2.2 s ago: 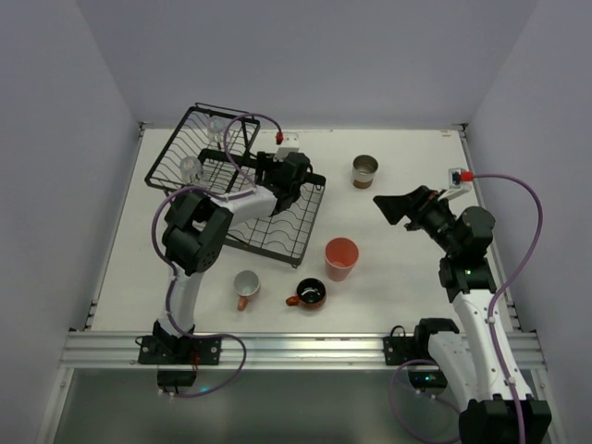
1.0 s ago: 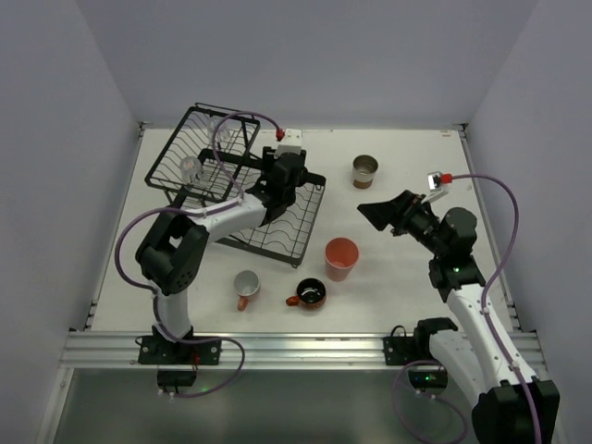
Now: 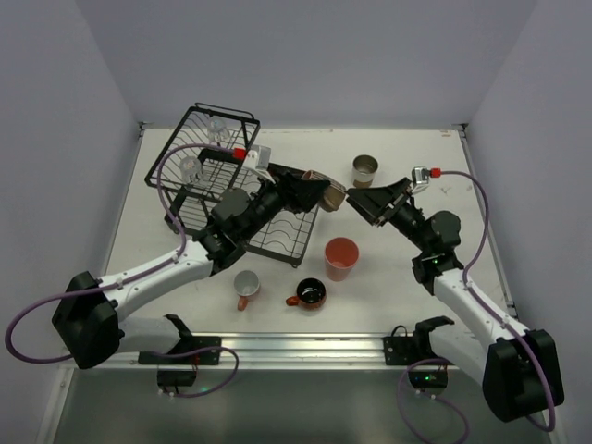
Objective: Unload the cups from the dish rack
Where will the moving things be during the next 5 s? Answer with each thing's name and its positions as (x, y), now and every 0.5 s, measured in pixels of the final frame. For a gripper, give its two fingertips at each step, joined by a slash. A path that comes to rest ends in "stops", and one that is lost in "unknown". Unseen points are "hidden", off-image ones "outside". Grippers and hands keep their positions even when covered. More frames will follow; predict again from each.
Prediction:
brown mug: (326, 191) (334, 195) (340, 200) (355, 192) (392, 179) (409, 169) (403, 172) stops
robot's left gripper: (313, 176)/(328, 180) (327, 182)/(338, 187) (327, 185)/(342, 192) (299, 171)/(321, 181) (223, 195)/(253, 214) (177, 212)/(211, 223) (173, 214)/(208, 221) (183, 208)/(219, 214) (188, 176)/(229, 180) (198, 126)/(234, 125) (199, 120)/(233, 119)
robot's right gripper: (349, 190)/(348, 198) (349, 194)/(347, 195) (350, 196)/(350, 196) (362, 189)/(362, 189) (395, 168)/(395, 168) (402, 163)/(402, 163) (394, 164)/(394, 164) (389, 166)/(400, 166) (386, 141)/(415, 144) (375, 158)/(402, 164) (368, 166)/(392, 168)

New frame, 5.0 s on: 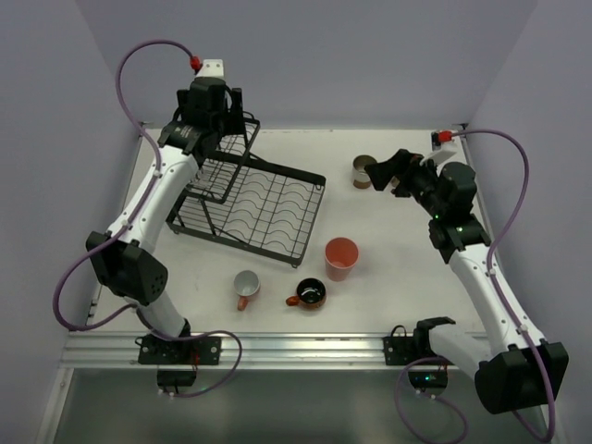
clear glass: hidden hidden hidden hidden (226, 132) (277, 177) (285, 181) (288, 180) (358, 170) (383, 197) (385, 210)
robot's left gripper: (198, 120)/(233, 119) (199, 125)/(233, 124) (208, 122)/(229, 122) (199, 110)/(219, 109) (205, 111)/(223, 110) (262, 161)/(269, 165) (273, 166)/(279, 171) (276, 168)/(287, 177) (235, 168)/(258, 184) (203, 204)/(234, 222) (182, 210)/(216, 220)
robot's right gripper: (368, 166)/(392, 168) (364, 169)/(388, 171) (363, 169)/(386, 171) (353, 174)/(375, 174) (332, 178)/(342, 174) (299, 185)/(300, 179) (291, 184)/(291, 181) (291, 185)/(291, 185) (352, 173)/(352, 173) (376, 203)/(376, 203) (375, 214)/(375, 214)

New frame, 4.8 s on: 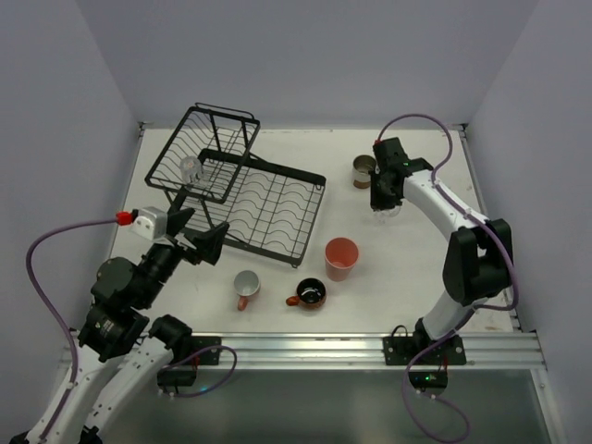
clear glass: (191, 169) (191, 169) (191, 169) (191, 169) hidden hidden hidden hidden hidden (232, 160) (262, 179)
robot's left gripper: (194, 209)/(227, 223) (179, 208)/(214, 216) (181, 207)/(216, 214) (182, 175)/(220, 178) (181, 165)/(218, 162) (168, 166)/(205, 161) (177, 164)/(204, 161) (182, 165)/(203, 163) (176, 149)/(197, 146) (200, 145)/(217, 144) (262, 178)/(269, 180)
robot's right gripper: (377, 209)/(377, 209) (373, 215)/(373, 215) (369, 214)/(375, 214) (359, 183)/(387, 185) (354, 197)/(379, 197) (348, 197)/(371, 195) (346, 198)/(368, 195) (346, 199)/(368, 195) (330, 202)/(348, 196) (313, 194)/(319, 188) (288, 199)/(292, 193)

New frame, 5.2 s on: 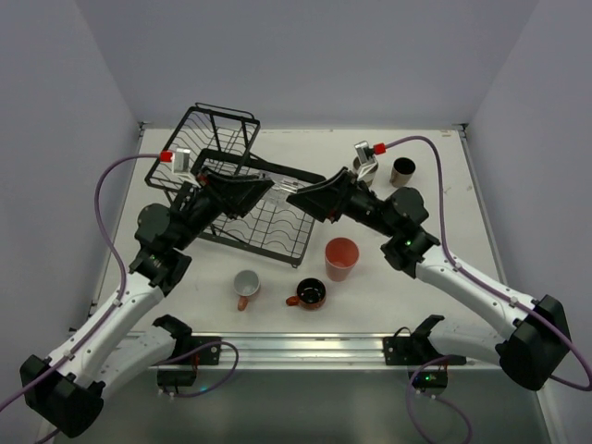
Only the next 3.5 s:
clear glass: (279, 190) (284, 186) (293, 188) (370, 175) (388, 201) (385, 208) stops
robot's left gripper: (266, 177)/(271, 181) (272, 178)/(277, 182) (269, 179)/(282, 187) (219, 182)/(245, 200) (189, 214)/(220, 229) (194, 219)/(226, 232) (196, 218)/(228, 232) (193, 210)/(226, 221)
robot's right gripper: (289, 197)/(291, 193) (290, 193)/(290, 192) (296, 195)/(297, 195) (365, 174)/(366, 174) (379, 201)/(380, 201) (377, 207)/(378, 207) (371, 207)/(378, 207) (364, 184)/(396, 183)

